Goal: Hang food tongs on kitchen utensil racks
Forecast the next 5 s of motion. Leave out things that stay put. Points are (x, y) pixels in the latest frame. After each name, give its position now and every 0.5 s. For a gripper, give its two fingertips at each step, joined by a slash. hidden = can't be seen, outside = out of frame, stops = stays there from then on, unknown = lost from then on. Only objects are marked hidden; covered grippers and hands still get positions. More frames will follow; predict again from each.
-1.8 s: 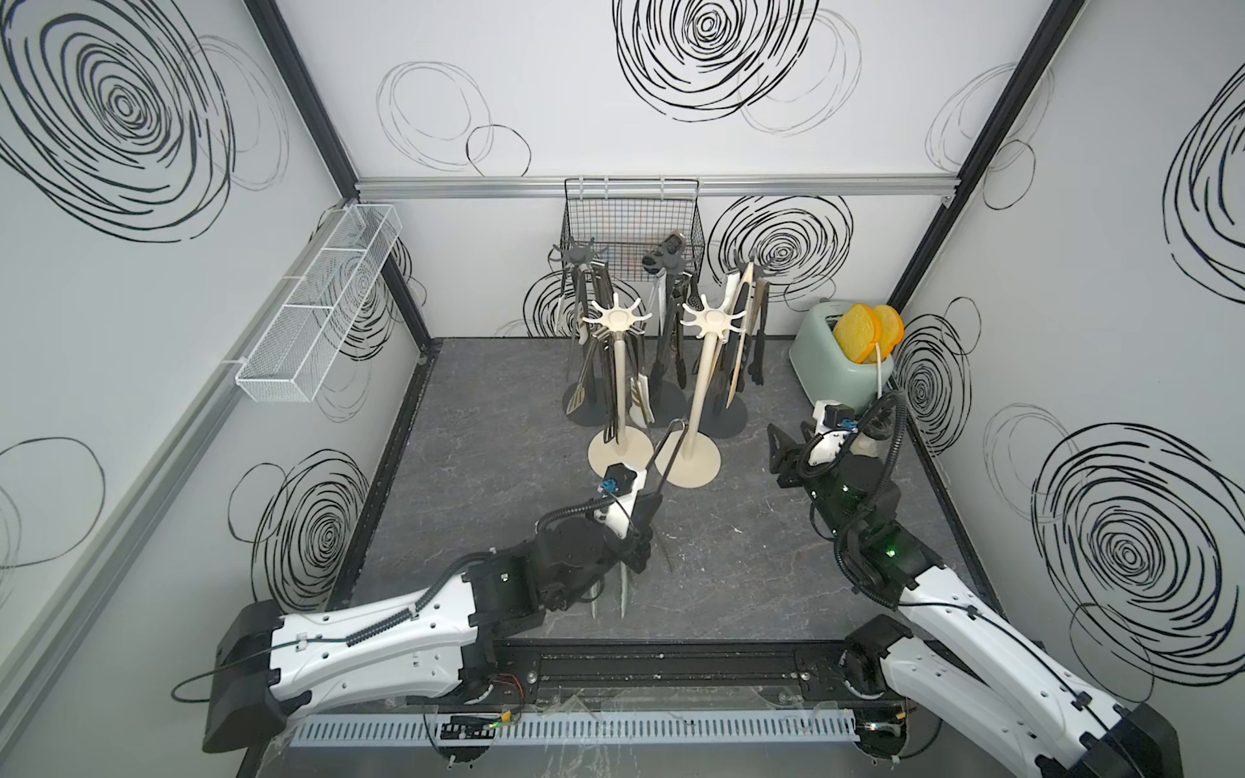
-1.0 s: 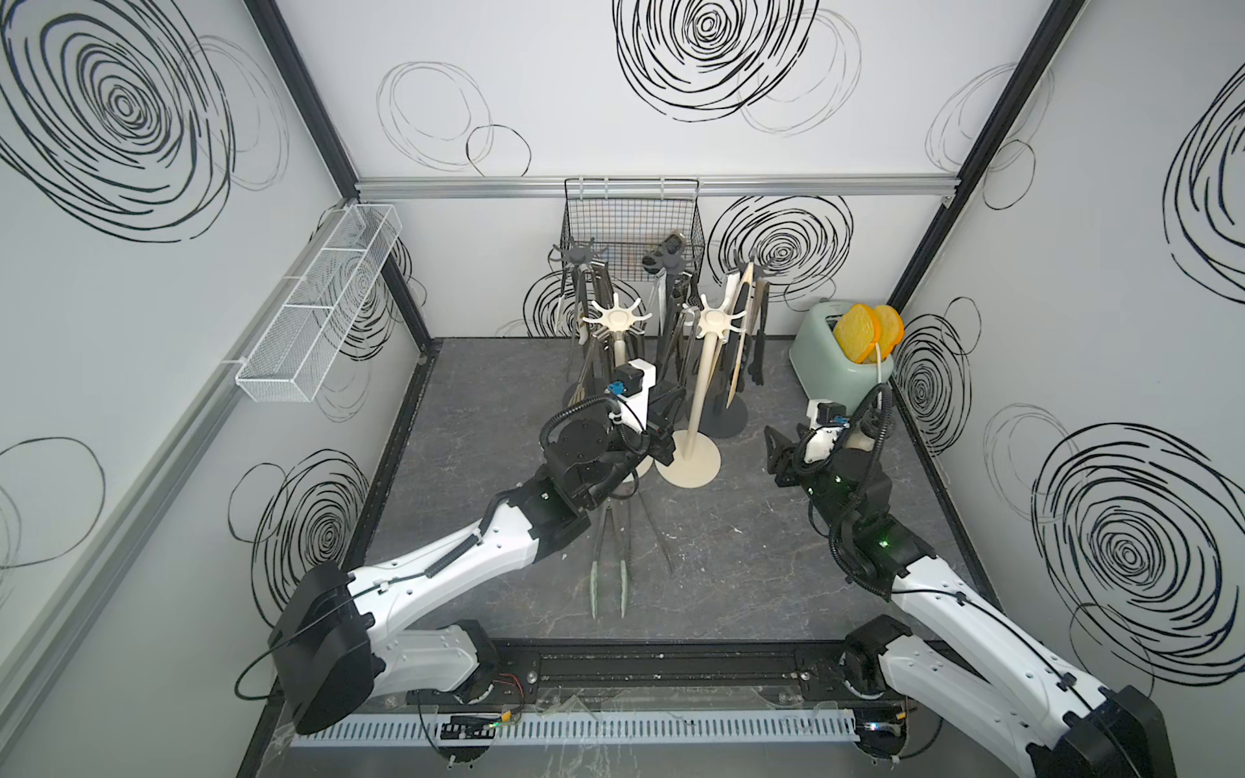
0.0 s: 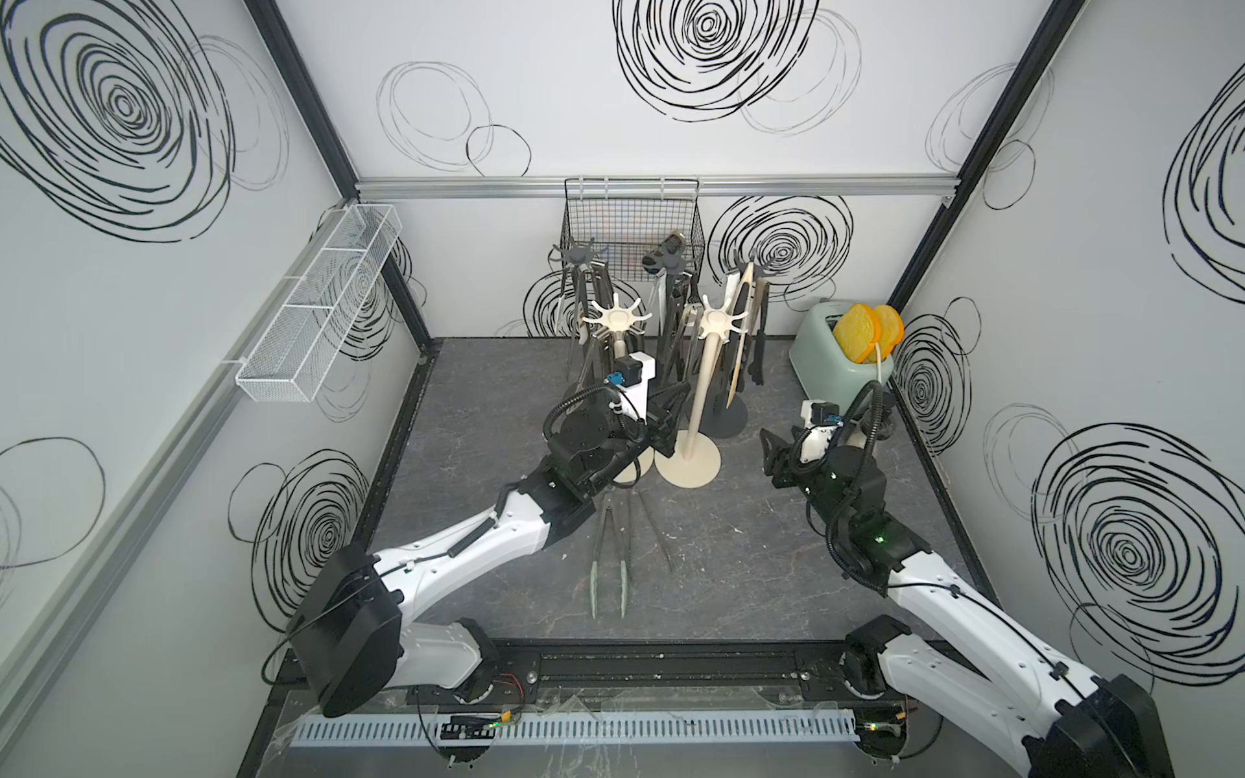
dark slim tongs: (671, 354) (673, 354) (680, 360) (684, 367) (689, 374) stops
robot's left gripper: (687, 384)/(688, 385) (691, 385)/(693, 386) (699, 392)/(700, 393) (698, 392)/(699, 392) (699, 404)/(700, 405) (699, 416)/(707, 420) (698, 416)/(707, 421) (676, 428)/(687, 435) (619, 467)/(632, 473) (592, 484)/(606, 488) (592, 488)/(605, 492)
robot's right gripper: (762, 431)/(792, 429) (761, 431)/(791, 429) (763, 431)/(792, 428) (764, 430)/(793, 428) (763, 430)/(793, 428) (763, 430)/(793, 428) (762, 432)/(792, 429) (725, 479)/(753, 471) (664, 537)/(692, 524) (646, 545)/(667, 535) (649, 537)/(657, 534)

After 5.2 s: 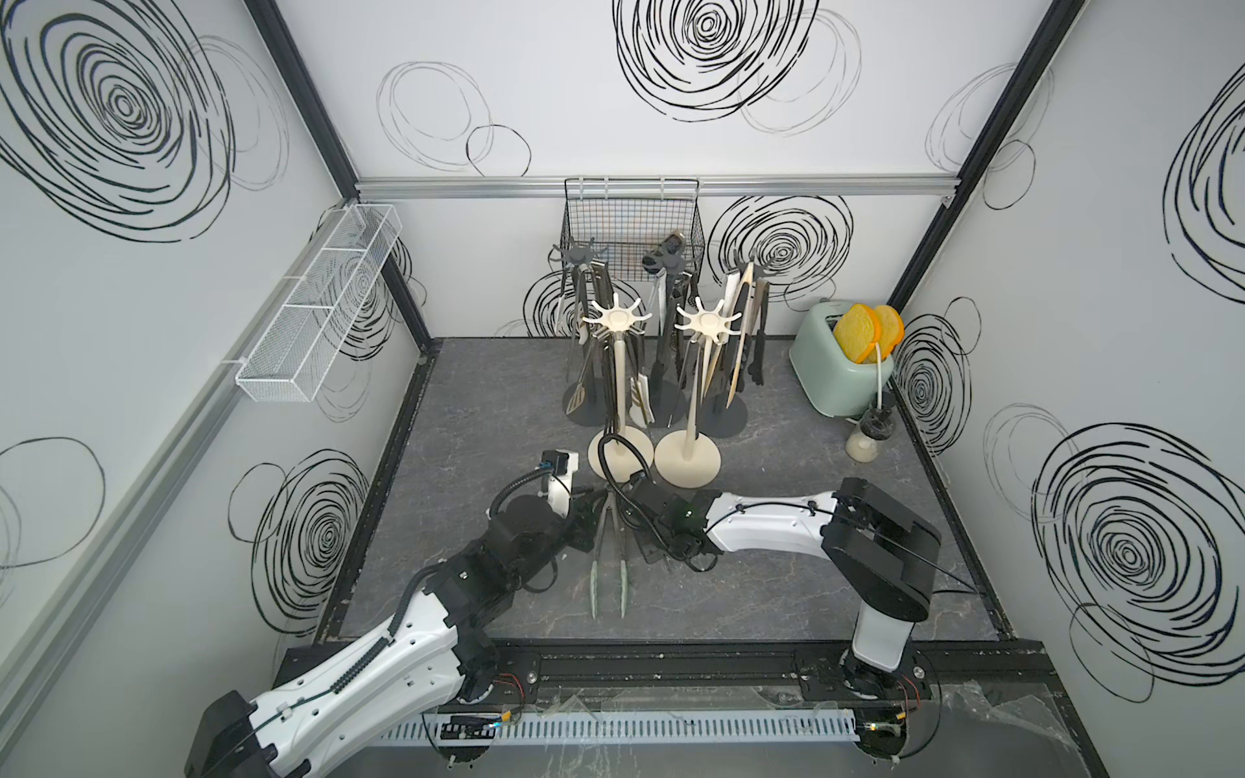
steel tongs: (644, 531) (650, 533) (722, 511) (781, 443) (775, 401) (760, 378) (747, 369) (735, 374) (727, 380) stops
robot's left gripper: (592, 488)/(606, 492) (593, 488)/(606, 492) (595, 490)/(608, 494) (598, 492)/(610, 496) (605, 496)/(618, 500) (612, 496)/(624, 501) stops
robot's right gripper: (651, 536)/(654, 535) (670, 542)/(671, 541) (741, 525)/(743, 525) (803, 444)/(805, 444) (780, 399)/(781, 398) (765, 368)/(766, 367) (755, 359)/(756, 358) (738, 368)/(739, 367) (735, 378)/(736, 377) (729, 387)/(733, 382) (730, 392)/(743, 380)

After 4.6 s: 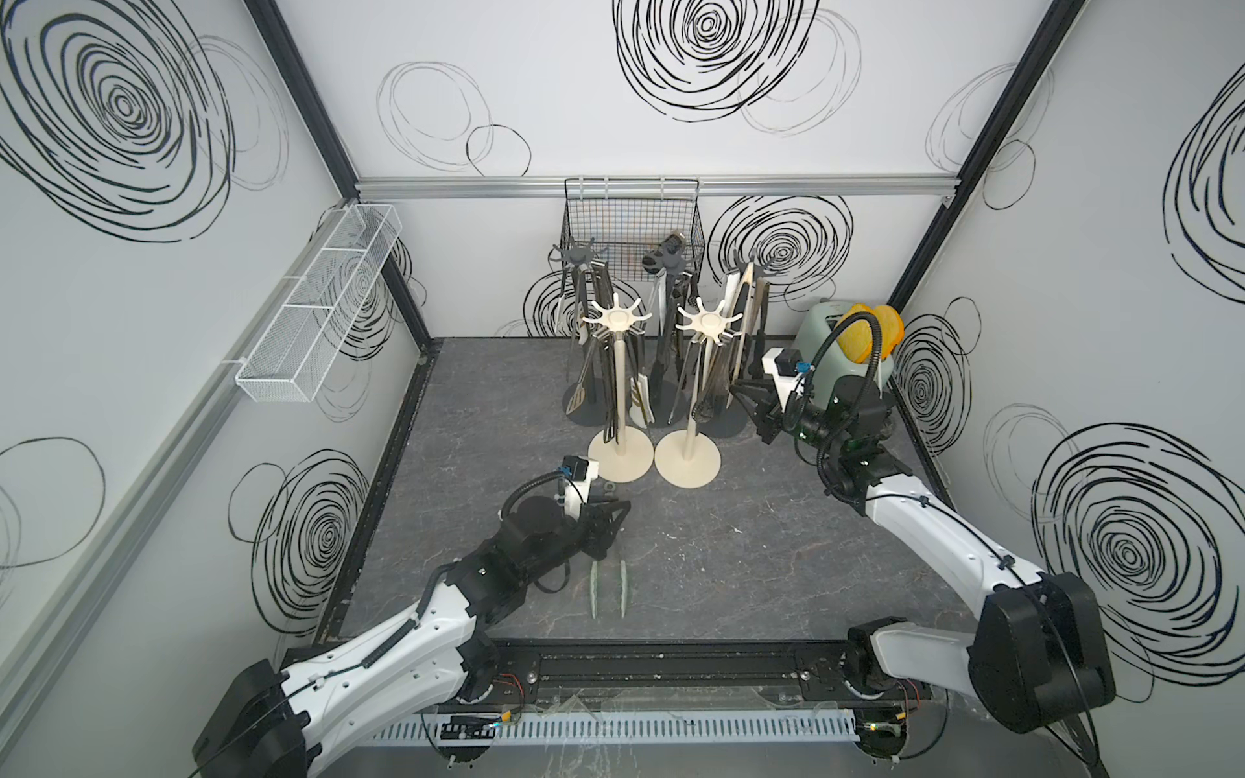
green-tipped tongs: (609, 558) (609, 558) (609, 558) (609, 558) (598, 563) (588, 568) (587, 562) (622, 513) (658, 465) (687, 426) (688, 424)
robot's left gripper: (617, 499)/(629, 504) (611, 505)/(623, 508) (612, 539)/(629, 541) (610, 545)/(628, 547) (615, 547)/(625, 548) (607, 553)/(613, 553) (597, 561)/(602, 562) (617, 538)/(622, 539) (672, 450)/(679, 451) (704, 439)/(711, 440) (702, 432)/(709, 433)
robot's right gripper: (729, 388)/(734, 383) (732, 393)/(749, 380) (736, 417)/(764, 405) (741, 442)/(771, 433) (741, 447)/(770, 437) (742, 447)/(771, 436) (743, 446)/(773, 436) (756, 444)/(789, 437) stops

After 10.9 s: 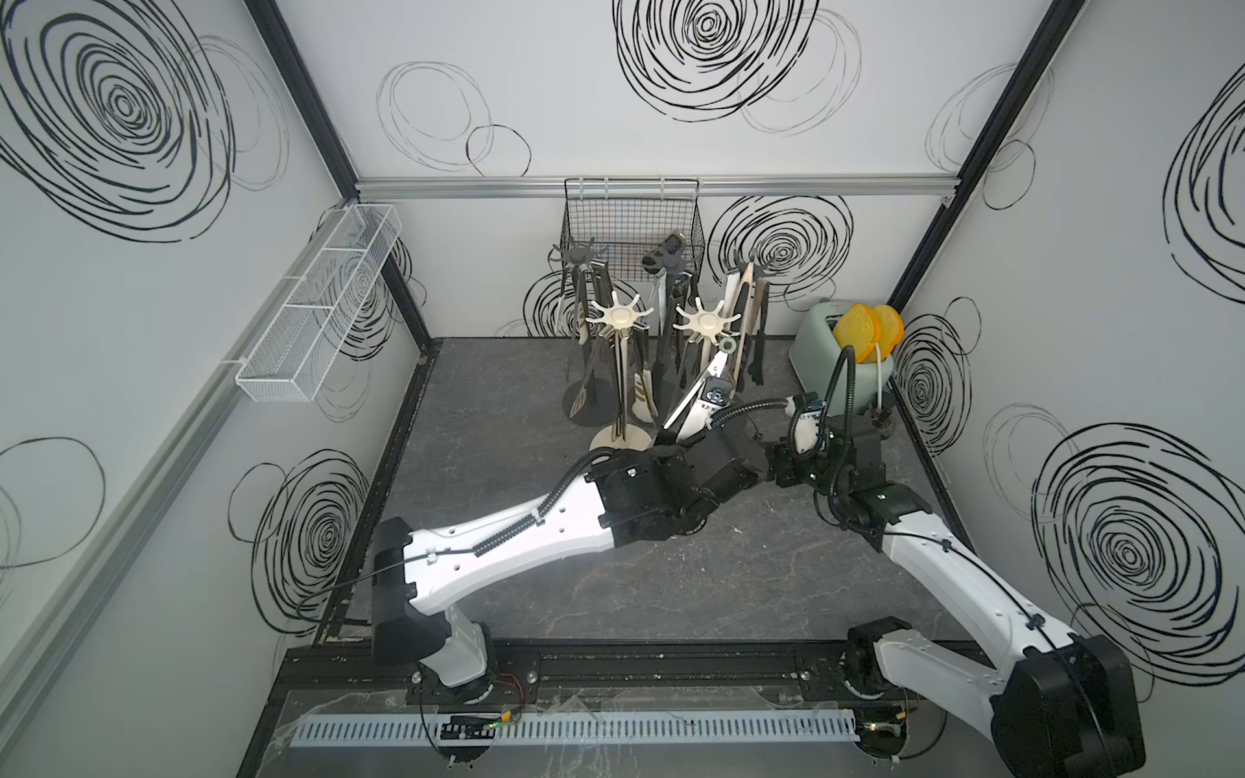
robot's left gripper: (695, 427)/(701, 429) (707, 422)/(714, 424) (692, 427)/(699, 429) (684, 429)/(690, 431) (679, 426)/(685, 428) (685, 430)/(694, 432) (689, 428)/(703, 432) (687, 428)/(706, 434) (570, 448)/(612, 452) (456, 454)/(509, 440) (445, 478)/(493, 462)
robot's right gripper: (749, 447)/(779, 441) (749, 447)/(778, 441) (749, 447)/(778, 441) (749, 447)/(778, 441) (749, 446)/(778, 441) (749, 446)/(778, 441) (748, 447)/(778, 441) (748, 447)/(778, 442) (755, 450)/(787, 446) (797, 441)/(834, 448) (795, 450)/(833, 451)

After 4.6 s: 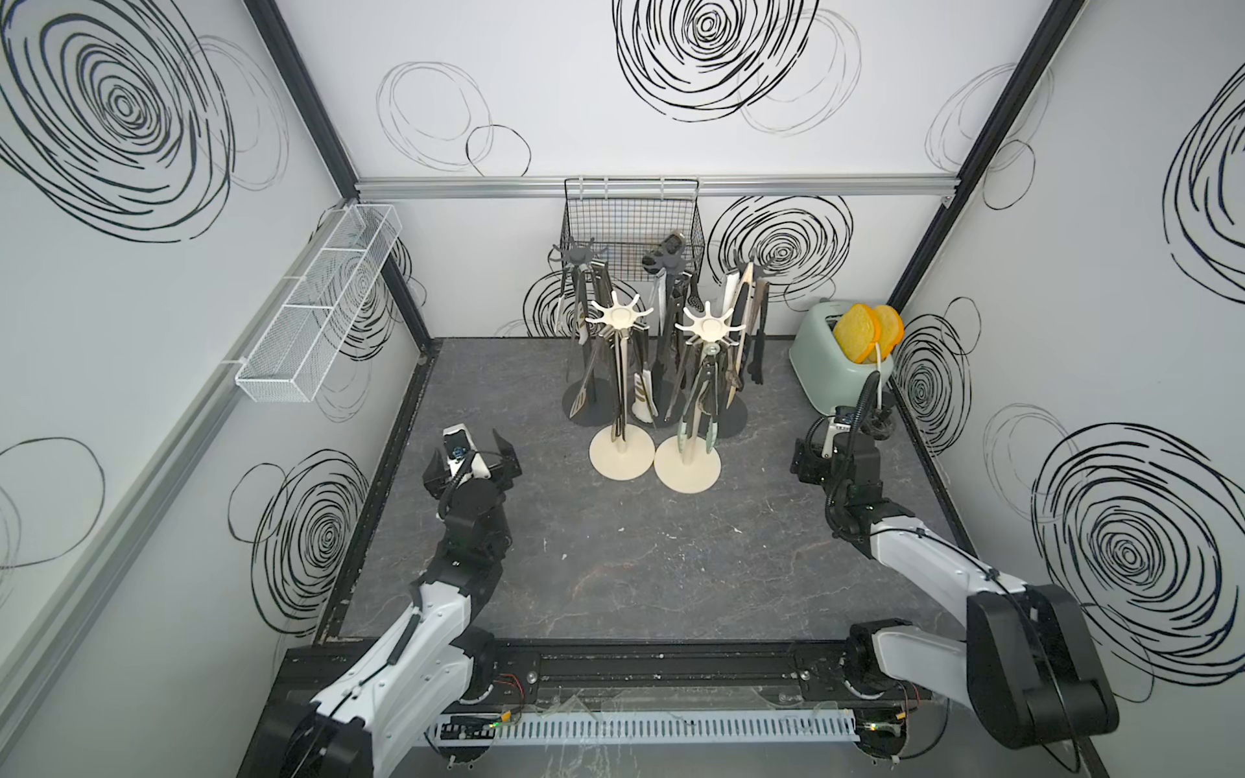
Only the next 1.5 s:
robot's left gripper: (442, 451)/(495, 433) (460, 476)/(508, 465) (485, 438)/(532, 439) (489, 440)/(535, 441)

